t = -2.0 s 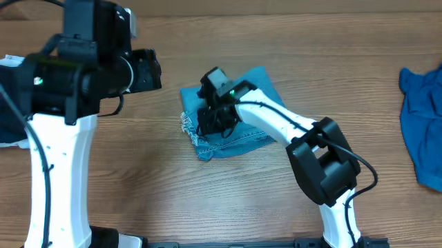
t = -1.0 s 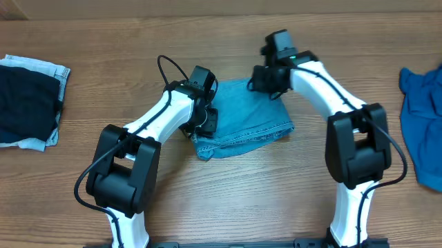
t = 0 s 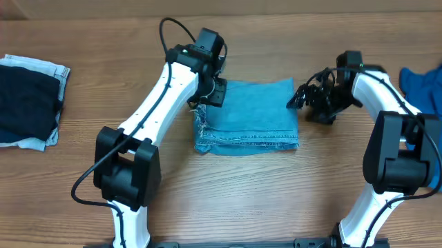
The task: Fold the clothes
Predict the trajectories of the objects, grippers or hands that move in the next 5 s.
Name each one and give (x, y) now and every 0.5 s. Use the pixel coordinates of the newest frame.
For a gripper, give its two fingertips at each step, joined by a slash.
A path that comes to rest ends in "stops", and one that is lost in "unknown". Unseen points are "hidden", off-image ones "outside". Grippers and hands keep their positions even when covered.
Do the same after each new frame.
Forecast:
blue denim shorts: (247, 117) (247, 117) (247, 117) (256, 115) (266, 113) (269, 113) (269, 114) (274, 116) (278, 118) stops
robot's left gripper: (206, 99)/(220, 101) (209, 115)/(221, 118) (221, 99)/(231, 98) (252, 83)/(258, 80) (268, 95)/(269, 95) (271, 112)/(271, 112) (271, 116)/(271, 116) (269, 112)/(269, 112) (281, 95)/(282, 95) (289, 106)/(290, 106) (283, 115)/(284, 115)
robot's right gripper: (288, 106)/(307, 118) (282, 117)/(287, 120) (283, 118)/(284, 118) (300, 104)/(301, 104) (302, 113)/(303, 113) (304, 113)/(305, 113) (286, 115)/(287, 116) (308, 120)/(309, 120) (315, 126)/(316, 127) stops

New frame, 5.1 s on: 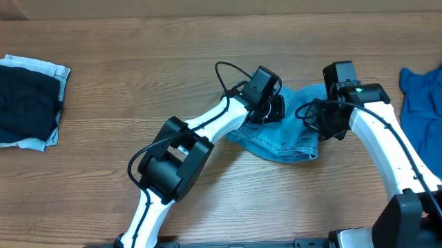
blue denim shorts: (278, 121) (264, 113) (250, 106) (240, 106) (231, 107) (231, 109) (228, 110) (225, 111) (230, 111) (229, 111) (221, 109)
robot's left gripper: (283, 115)/(284, 115) (250, 90)/(253, 89) (229, 88)/(232, 88) (220, 108)/(223, 108) (222, 115)/(226, 114) (223, 116)/(226, 116) (224, 114)/(228, 113) (226, 113)/(229, 113) (244, 119)/(246, 118) (228, 111)/(239, 108) (175, 113)/(186, 108)
robot's right gripper: (312, 127)/(313, 128) (293, 112)/(294, 113) (277, 112)/(278, 112) (273, 129)/(274, 129) (253, 110)/(254, 110) (263, 110)/(264, 111) (252, 108)/(254, 108) (254, 113)/(256, 113) (253, 107)/(255, 107) (250, 106)/(251, 106) (234, 106)/(235, 106)

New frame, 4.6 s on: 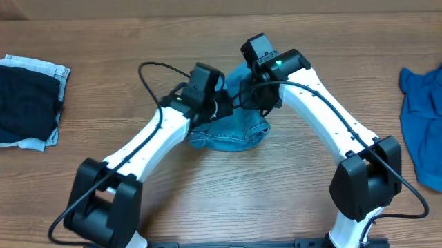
blue denim shorts: (229, 112) (218, 109) (210, 107) (206, 108) (209, 107) (218, 104) (226, 103) (225, 103) (228, 103) (240, 101) (210, 105)
robot's left gripper: (221, 108)/(232, 104) (164, 115)/(174, 110) (173, 129)/(180, 125) (173, 130)/(180, 127) (171, 127)/(180, 123) (166, 115)/(177, 111) (170, 120)/(181, 116) (173, 117)/(184, 113) stops
robot's right gripper: (248, 105)/(249, 105) (232, 106)/(233, 106) (214, 105)/(215, 105) (183, 107)/(194, 106) (181, 108)/(195, 105) (243, 80)/(264, 82) (271, 89)/(294, 95) (258, 100)/(273, 105) (267, 104)/(268, 104) (278, 96)/(279, 96) (232, 109)/(233, 108)

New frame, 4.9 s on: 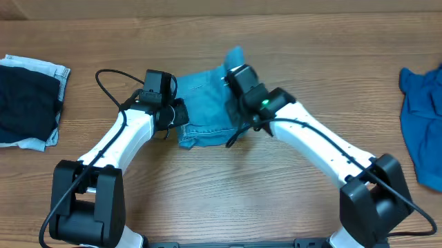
blue denim shorts: (210, 105) (210, 105) (209, 105) (216, 112) (216, 116) (209, 116) (203, 118) (197, 121) (196, 122) (193, 124) (193, 124)
robot's left gripper: (175, 118)/(186, 114) (179, 118)/(190, 115) (186, 111)/(195, 108) (217, 116)/(224, 113) (183, 111)/(192, 108) (166, 114)/(175, 110) (164, 118)/(173, 115) (104, 82)/(118, 76) (104, 85)/(118, 80) (129, 92)/(142, 90) (175, 113)/(180, 114)
robot's right gripper: (238, 107)/(238, 106) (209, 114)/(210, 114) (214, 109)/(214, 108) (218, 116)/(219, 115) (218, 117)/(218, 117) (196, 123)/(197, 123) (177, 131)/(195, 120) (168, 141)/(181, 127) (162, 140)/(174, 125) (195, 104)/(195, 104) (193, 111)/(193, 111)

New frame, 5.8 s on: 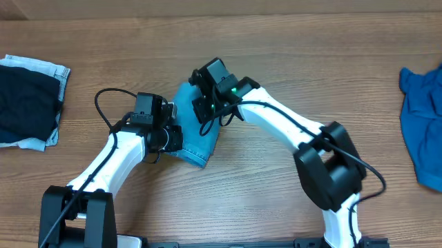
blue denim shorts: (193, 124) (193, 123) (196, 123) (197, 122) (197, 122) (251, 143) (252, 143) (252, 143) (252, 143) (252, 143) (246, 142)
robot's left gripper: (178, 141)/(179, 141) (178, 141)/(179, 141) (175, 136)/(180, 136) (160, 86)/(179, 84) (179, 114)/(181, 114) (231, 134)/(233, 133) (220, 97)/(232, 96) (229, 120)/(235, 122) (249, 144)/(253, 146) (277, 174)/(277, 174) (236, 165)/(236, 165)
robot's right gripper: (196, 113)/(196, 113) (196, 103)/(196, 103) (206, 104)/(209, 103) (234, 87)/(256, 85) (242, 103)/(265, 101) (245, 104)/(267, 102) (299, 86)/(327, 101) (317, 88)/(336, 97) (332, 79)/(358, 89) (337, 79)/(364, 89) (337, 80)/(364, 91)

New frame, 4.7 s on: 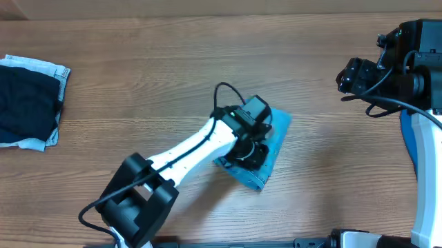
blue denim shorts: (252, 143) (242, 142) (202, 138) (209, 134) (207, 124) (206, 122) (206, 122) (206, 122) (206, 122) (207, 122) (210, 125)
robot's left gripper: (259, 169)/(259, 169) (212, 144)/(212, 144) (182, 121)/(184, 121) (188, 165)/(190, 164) (180, 140)/(182, 139) (163, 107)/(170, 107) (162, 103)/(171, 102) stops
robot's right gripper: (337, 79)/(364, 90) (337, 82)/(363, 93) (334, 81)/(361, 92) (333, 79)/(362, 91) (333, 76)/(362, 88) (287, 85)/(288, 85) (243, 110)/(265, 112) (229, 108)/(248, 109) (227, 108)/(242, 108) (232, 112)/(234, 113) (242, 122)/(242, 122)

